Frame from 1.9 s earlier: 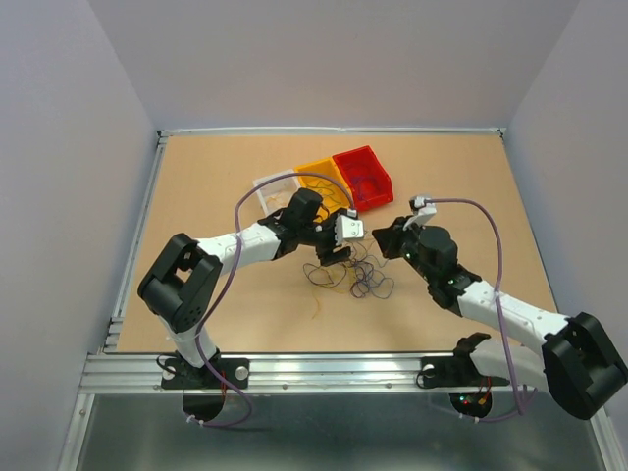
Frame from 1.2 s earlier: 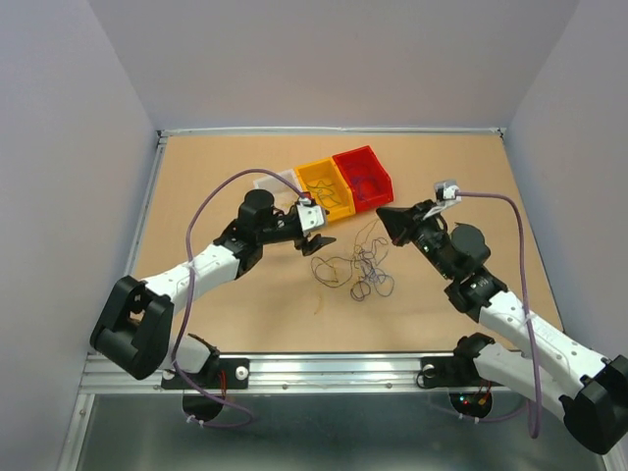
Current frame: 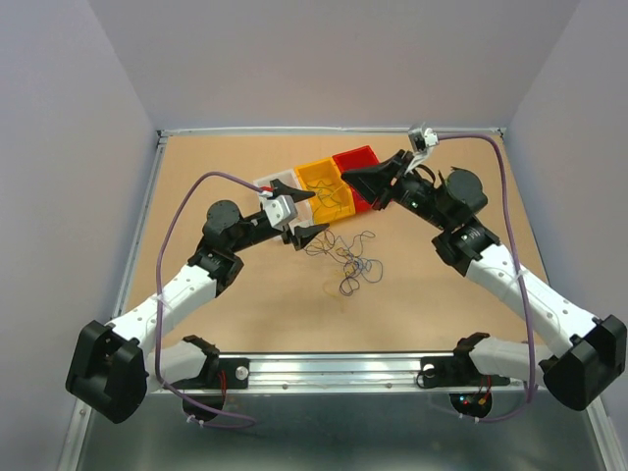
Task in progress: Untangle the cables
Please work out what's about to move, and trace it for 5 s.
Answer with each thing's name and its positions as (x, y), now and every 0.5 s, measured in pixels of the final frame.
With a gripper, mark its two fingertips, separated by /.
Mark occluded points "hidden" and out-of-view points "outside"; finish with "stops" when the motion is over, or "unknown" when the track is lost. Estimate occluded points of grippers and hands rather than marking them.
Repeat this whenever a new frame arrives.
yellow cable: (328, 235) (325, 235) (325, 237) (325, 237) (325, 237) (325, 237) (327, 235) (331, 232) (335, 227) (337, 223) (335, 221)
dark brown cable: (330, 246) (325, 249) (325, 245) (325, 244) (325, 244) (324, 244) (325, 241) (329, 238) (335, 234) stops
robot's left gripper: (315, 194)/(329, 223) (329, 195)/(339, 220) (337, 203)/(337, 203) (332, 199)/(332, 199) (328, 195)/(328, 195) (328, 199)/(328, 199) (334, 191)/(334, 191) (352, 196)/(352, 196) (354, 188)/(354, 188) stops
robot's right gripper: (342, 172)/(342, 172) (330, 182)/(330, 182) (325, 204)/(339, 189) (371, 219)/(379, 203) (369, 223)/(383, 212) (355, 219)/(378, 213) (347, 232)/(361, 225) (342, 234)/(351, 227) (333, 241)/(340, 235) (336, 234)/(341, 231) (339, 225)/(350, 218)

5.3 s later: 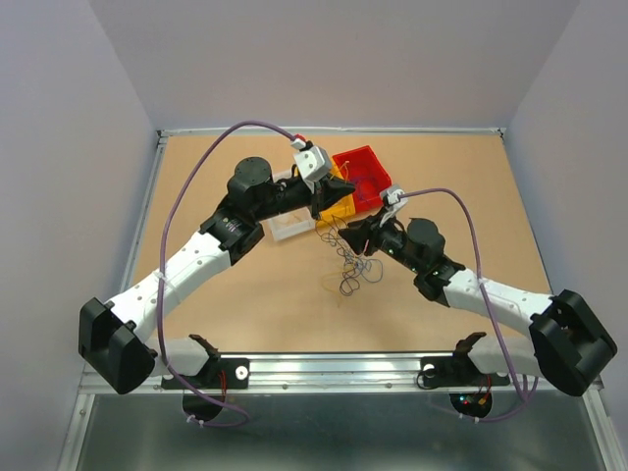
yellow cable: (336, 222) (333, 203) (331, 146) (315, 140) (298, 152) (291, 174) (285, 193) (285, 203) (285, 207) stops
dark brown cable: (334, 233) (332, 235) (335, 263) (329, 266) stops
yellow cable: (337, 280) (338, 278) (346, 293) (349, 286) stops
robot's left gripper: (355, 186)/(355, 186) (348, 161)/(348, 161) (341, 120)/(341, 120) (335, 118)/(335, 118) (301, 124)/(301, 124) (301, 144)/(301, 144) (292, 175)/(292, 175) (286, 195)/(286, 195) (288, 200)/(291, 200) (277, 193)/(290, 197) (271, 181)/(291, 187)
robot's right gripper: (338, 229)/(346, 223) (345, 229)/(345, 229) (364, 256)/(364, 256) (372, 256)/(381, 255) (369, 258)/(385, 256) (369, 256)/(386, 254) (369, 256)/(386, 254) (369, 258)/(385, 256) stops

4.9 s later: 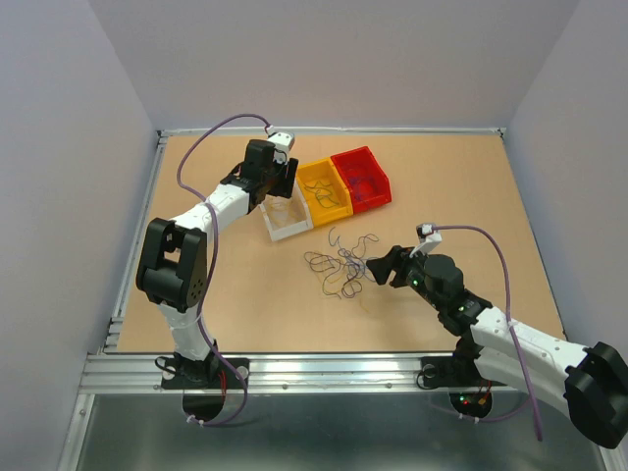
robot's left gripper: (272, 181)/(292, 186) (263, 175)/(289, 187) (255, 191)/(270, 211) (265, 203)/(272, 217) (265, 199)/(275, 219) (271, 203)/(275, 211) (276, 202)/(276, 202) (281, 205)/(281, 205) (273, 172)/(286, 193) (290, 176)/(303, 203) (312, 191)/(329, 217)
robot's right gripper: (367, 260)/(384, 258) (365, 262)/(384, 260) (364, 264)/(383, 262) (364, 265)/(383, 262) (364, 265)/(383, 262) (364, 265)/(383, 262) (365, 264)/(384, 262) (365, 264)/(384, 262) (366, 264)/(385, 262) (366, 256)/(386, 255) (357, 238)/(381, 241)

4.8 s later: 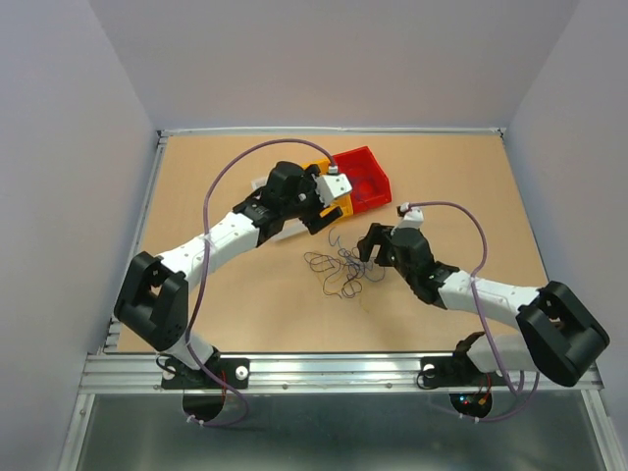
purple cable: (353, 267) (353, 267) (353, 267) (353, 266) (353, 266) (353, 266) (357, 252) (364, 225) (369, 203) (380, 194) (409, 177)
blue cable: (356, 259) (356, 259) (356, 259) (356, 259) (356, 259) (354, 258) (351, 251) (351, 246) (355, 247) (350, 249) (347, 251)
dark brown cable: (328, 269) (328, 269) (328, 269) (328, 269) (328, 269) (328, 269) (324, 266) (332, 263) (350, 262) stops
robot's left gripper: (318, 190)/(332, 217) (303, 188)/(324, 212) (301, 187)/(323, 210) (301, 189)/(323, 213) (293, 186)/(317, 207) (292, 186)/(317, 207) (301, 191)/(323, 215) (313, 190)/(333, 221) (341, 177)/(353, 214) (376, 196)/(385, 227) (366, 229)/(367, 233)
robot's right gripper: (359, 242)/(383, 243) (357, 237)/(377, 242) (361, 233)/(362, 233) (353, 223)/(373, 229) (354, 231)/(375, 246) (360, 231)/(361, 232) (360, 200)/(360, 200) (380, 147)/(380, 147) (369, 145)/(369, 145) (370, 143)/(370, 143) (423, 87)/(423, 87)

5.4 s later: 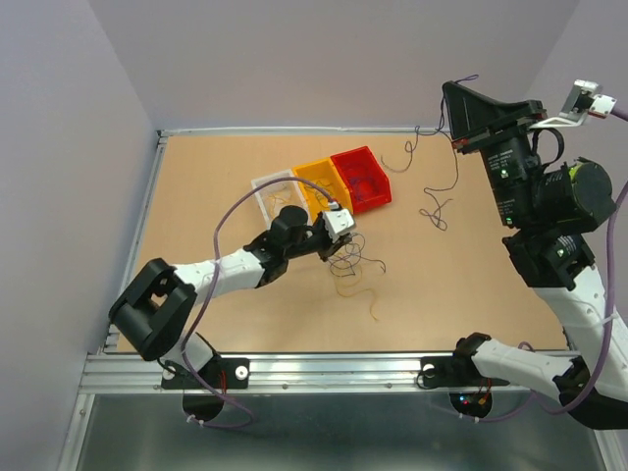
purple cable: (435, 163) (393, 166) (363, 169) (364, 169) (361, 177) (360, 182) stops
robot's left gripper: (349, 234)/(352, 239) (330, 219)/(337, 230) (315, 211)/(324, 221) (310, 210)/(318, 219) (309, 209)/(318, 219) (309, 209)/(318, 219) (310, 211)/(318, 221) (310, 210)/(323, 226) (322, 212)/(336, 233) (349, 230)/(358, 251) (357, 248)/(358, 249)
robot's right gripper: (446, 79)/(446, 79) (385, 92)/(385, 92) (375, 100)/(375, 100) (373, 105)/(373, 105) (372, 116)/(372, 116) (365, 148)/(365, 148) (357, 178)/(357, 178) (358, 158)/(367, 159) (365, 189)/(390, 190) (385, 225)/(406, 227) (394, 222)/(414, 225)

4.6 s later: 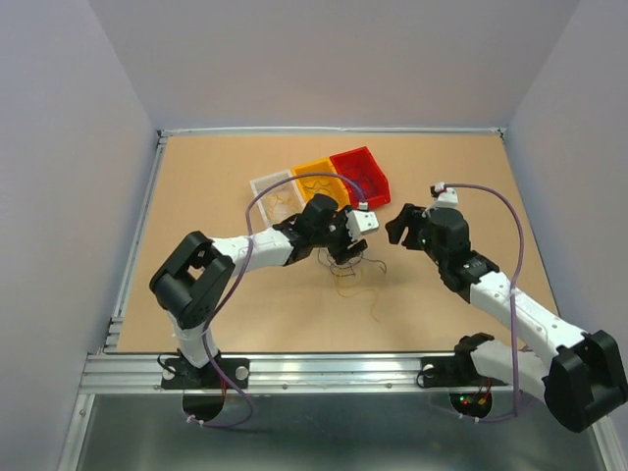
blue cable: (339, 252) (340, 252) (341, 250) (342, 249) (342, 252) (341, 254) (342, 252) (344, 252) (344, 252) (344, 243) (335, 218)
dark brown cable: (351, 263) (352, 261) (355, 250) (356, 243) (356, 247) (356, 246) (357, 245) (357, 242) (361, 244) (362, 247) (372, 243)
yellow cable: (356, 289) (358, 289) (363, 289) (365, 291) stops
robot's left gripper: (352, 232)/(360, 253) (357, 249)/(357, 249) (360, 231)/(360, 231) (360, 229)/(360, 229) (359, 241)/(359, 241) (358, 234)/(358, 234) (359, 231)/(359, 231) (361, 232)/(361, 232) (360, 234)/(360, 234) (349, 219)/(349, 219) (323, 176)/(323, 176)
robot's right gripper: (387, 223)/(408, 225) (395, 223)/(415, 226) (389, 229)/(407, 231) (368, 237)/(384, 232) (367, 233)/(381, 225) (364, 235)/(374, 233) (365, 231)/(373, 229) (363, 223)/(370, 223) (363, 221)/(363, 221) (376, 216)/(376, 216) (388, 228)/(388, 228)

